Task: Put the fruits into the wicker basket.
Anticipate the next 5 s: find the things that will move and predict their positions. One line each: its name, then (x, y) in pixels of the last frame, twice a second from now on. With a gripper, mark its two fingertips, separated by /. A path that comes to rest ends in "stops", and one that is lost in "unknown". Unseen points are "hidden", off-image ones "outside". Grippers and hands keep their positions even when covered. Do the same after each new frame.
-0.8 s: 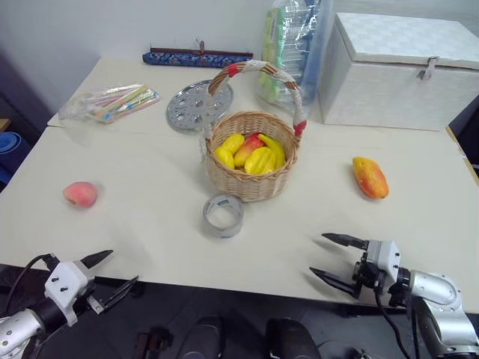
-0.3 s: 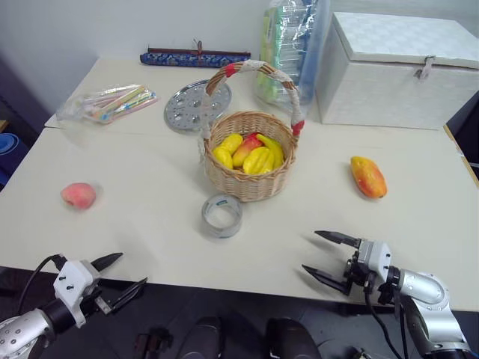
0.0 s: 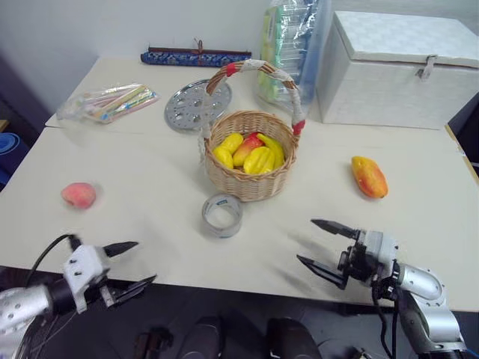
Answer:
clear tape roll: (222, 215) (220, 215) (198, 216) hidden (1, 233) (1, 234) (1, 234) (1, 233) (2, 234) (2, 234) (0, 226)
pink peach: (79, 195) (76, 196) (68, 198) (71, 195) (60, 201) (50, 207) (56, 196) (68, 177) (203, 150) (233, 140) (224, 137)
orange-yellow mango: (369, 177) (368, 175) (362, 171) (365, 174) (356, 172) (347, 168) (346, 167) (347, 168) (347, 167) (348, 167) (353, 168)
wicker basket with fruit: (250, 144) (248, 141) (242, 140) (246, 140) (237, 140) (228, 140) (228, 140) (229, 140) (228, 140) (229, 140) (234, 139)
left gripper: (139, 243)/(157, 275) (216, 200)/(217, 237) (204, 224)/(207, 236) outside (6, 204)/(5, 212) (23, 197)/(35, 204) (42, 182)/(62, 190) (55, 165)/(73, 174) (199, 133)/(211, 151) (219, 125)/(233, 155) (189, 172)/(199, 210)
right gripper: (311, 220)/(296, 255) (296, 184)/(279, 226) (296, 190)/(279, 230) (281, 158)/(263, 206) (274, 150)/(255, 200) (271, 158)/(254, 206) (275, 170)/(261, 216) (284, 185)/(271, 229) (323, 191)/(301, 227) (350, 188)/(320, 217) (377, 168)/(348, 187)

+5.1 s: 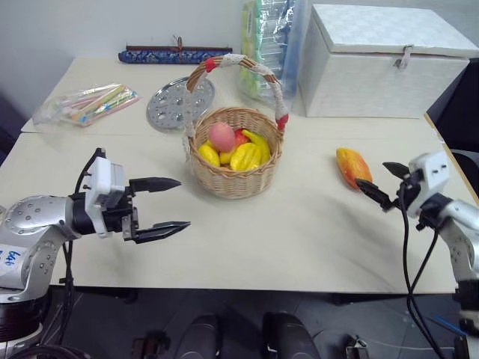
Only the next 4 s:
clear tape roll: (0, 224) (4, 231) (5, 229) (4, 230) (2, 233) (1, 237) (1, 238) (3, 233) (3, 234)
pink peach: (222, 137) (218, 138) (220, 137) (219, 137) (217, 138) (214, 139) (234, 135) (340, 113) (398, 120)
orange-yellow mango: (354, 168) (354, 166) (287, 146) (243, 138) (235, 148) (228, 159) (239, 160) (329, 137) (376, 134)
wicker basket with fruit: (235, 139) (233, 138) (235, 138) (234, 138) (230, 139) (227, 141) (247, 138) (350, 120) (399, 129)
left gripper: (182, 183)/(191, 223) (194, 192)/(205, 232) (173, 186)/(190, 221) (162, 179)/(183, 211) (165, 179)/(186, 210) (168, 178)/(189, 210) (174, 177)/(195, 210) (193, 175)/(209, 207) (200, 174)/(215, 208)
right gripper: (382, 163)/(355, 179) (356, 160)/(335, 173) (295, 143)/(274, 160) (253, 132)/(233, 150) (254, 127)/(240, 143) (254, 123)/(247, 136) (277, 122)/(275, 128) (389, 114)/(384, 119) (431, 134)/(422, 136)

